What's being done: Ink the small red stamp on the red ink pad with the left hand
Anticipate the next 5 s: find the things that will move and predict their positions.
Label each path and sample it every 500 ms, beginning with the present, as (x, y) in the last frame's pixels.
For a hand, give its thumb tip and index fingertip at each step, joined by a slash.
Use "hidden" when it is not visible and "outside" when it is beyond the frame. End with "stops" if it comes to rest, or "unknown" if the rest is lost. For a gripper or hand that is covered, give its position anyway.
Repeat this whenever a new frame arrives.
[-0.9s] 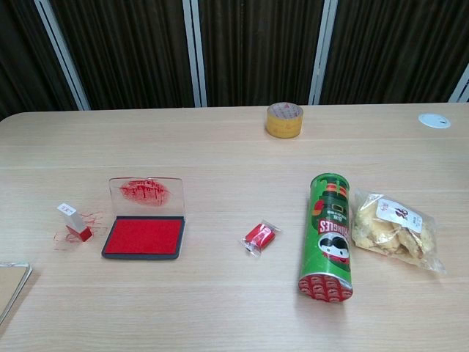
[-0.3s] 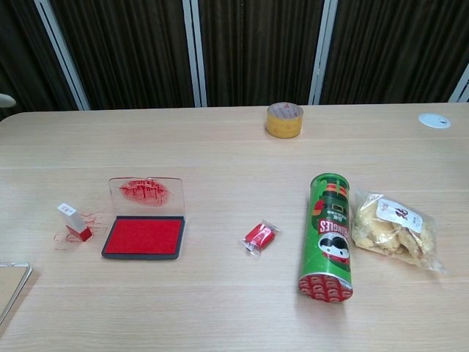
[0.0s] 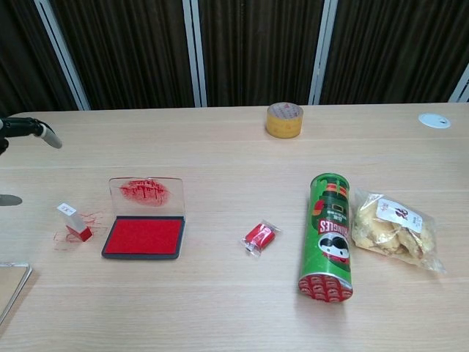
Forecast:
small white and red stamp: (75, 222) (75, 222) (75, 222) (77, 221) (80, 216) (112, 210) (136, 215) (139, 222) (136, 224) (125, 206) (78, 203)
left robot hand: (21, 201)/(60, 146) (61, 220)/(84, 194) (65, 219)/(81, 202) (69, 217)/(80, 205) (74, 211)/(81, 203) (106, 205)/(113, 196) (132, 209)/(139, 201) (137, 217)/(143, 208) (135, 220)/(141, 211) (122, 201)/(128, 193) (75, 197)/(80, 189)

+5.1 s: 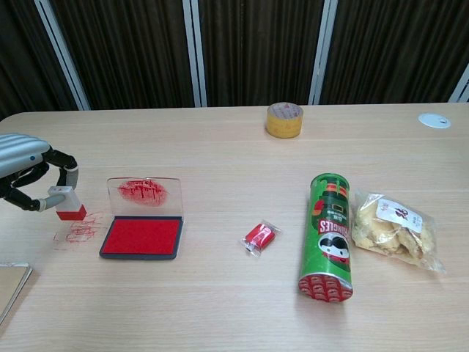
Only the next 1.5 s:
small white and red stamp: (67, 203) (70, 216) (73, 216) (75, 216)
left robot hand: (64, 197)/(70, 190) (64, 211)/(71, 204) (63, 217)/(83, 193) (34, 191)/(59, 127)

